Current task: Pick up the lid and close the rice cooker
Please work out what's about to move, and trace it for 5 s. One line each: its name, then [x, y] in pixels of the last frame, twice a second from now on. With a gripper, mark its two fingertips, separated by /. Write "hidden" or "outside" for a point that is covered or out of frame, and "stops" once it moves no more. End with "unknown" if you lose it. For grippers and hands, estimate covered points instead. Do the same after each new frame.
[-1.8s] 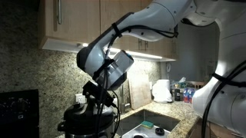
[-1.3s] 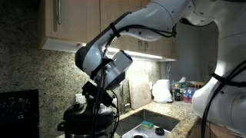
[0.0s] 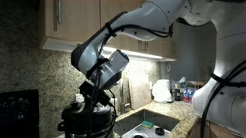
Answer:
black rice cooker lid: [87, 115] [87, 115] [87, 115] [87, 115] [87, 115] [87, 112] [88, 110] [88, 109] [87, 106] [88, 102] [85, 112]
steel inner pot: hidden hidden hidden hidden hidden [89, 127] [89, 126] [90, 126] [90, 123] [89, 119] [89, 125]
gripper: [85, 100]/[85, 100] [86, 100]/[85, 100] [85, 100]/[85, 100] [85, 101]/[85, 101] [85, 101]/[85, 101] [85, 100]/[85, 100] [87, 96]/[87, 96] [86, 96]/[86, 96] [85, 94]/[85, 94] [86, 90]/[86, 90] [82, 98]/[82, 98]

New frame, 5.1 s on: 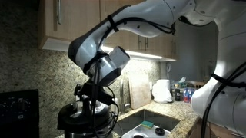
black rice cooker lid: [85, 116] [91, 107] [93, 105] [92, 106] [89, 99] [89, 100] [94, 101] [95, 106] [93, 110] [91, 113] [88, 116]
gripper: [80, 100]/[80, 100] [83, 91]/[83, 91] [86, 95]/[86, 95] [86, 93]/[86, 93] [85, 85]/[85, 85] [83, 89]/[83, 89] [90, 88]/[90, 88] [91, 92]/[90, 92] [91, 97]/[91, 97] [88, 100]/[88, 100] [83, 103]/[83, 103]

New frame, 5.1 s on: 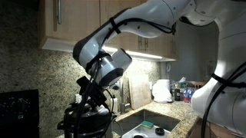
gripper: [83, 103]/[83, 103] [87, 101]/[87, 101] [90, 100]/[90, 100] [88, 101]/[88, 101] [83, 102]/[83, 102] [85, 101]/[85, 101] [90, 100]/[90, 100] [89, 101]/[89, 100] [89, 101]/[89, 101] [88, 101]/[88, 101] [86, 101]/[86, 100]

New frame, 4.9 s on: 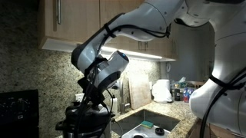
gripper: [87, 101]/[87, 101] [86, 100]/[86, 100] [83, 99]/[83, 99] [85, 100]/[85, 100] [86, 100]/[86, 100] [86, 100]/[86, 100] [86, 100]/[86, 100] [89, 99]/[89, 99] [85, 99]/[85, 99] [88, 97]/[88, 97] [91, 98]/[91, 98]

